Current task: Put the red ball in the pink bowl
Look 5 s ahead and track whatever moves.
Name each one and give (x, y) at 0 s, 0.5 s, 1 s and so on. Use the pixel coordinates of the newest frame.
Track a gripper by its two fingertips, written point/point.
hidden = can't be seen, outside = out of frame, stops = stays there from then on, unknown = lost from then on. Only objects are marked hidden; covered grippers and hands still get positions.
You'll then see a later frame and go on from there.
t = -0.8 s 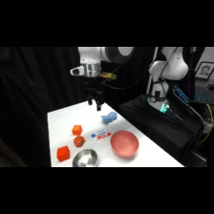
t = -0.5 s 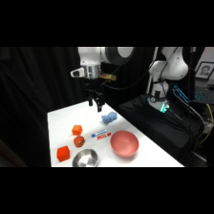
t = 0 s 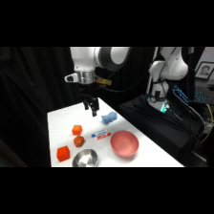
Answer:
red patterned ball: (79, 141) (79, 141) (79, 141) (79, 141) (79, 141) (79, 141) (79, 141) (78, 140) (77, 140) (74, 135) (74, 126)
gripper: (87, 109)/(95, 115) (77, 114)/(82, 122) (71, 120)/(75, 129) (71, 126)/(75, 135) (74, 131)/(77, 141) (76, 134)/(78, 143) (76, 135)/(79, 145) (77, 138)/(79, 143) (77, 140)/(77, 141) (74, 136)/(75, 137) (74, 127)/(75, 128)

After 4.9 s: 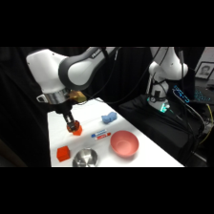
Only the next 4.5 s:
red patterned ball: (73, 126) (80, 120) (94, 121) (107, 123) (113, 127) (116, 132) (119, 137) (120, 140) (121, 142) (121, 143)
gripper: (74, 128)/(74, 129) (81, 122)/(81, 123) (95, 120)/(96, 121) (107, 124)/(108, 124) (113, 128)/(114, 129) (116, 132)/(117, 132) (119, 137)/(120, 138) (119, 139)/(123, 141) (116, 137)/(128, 143) (117, 132)/(130, 138)

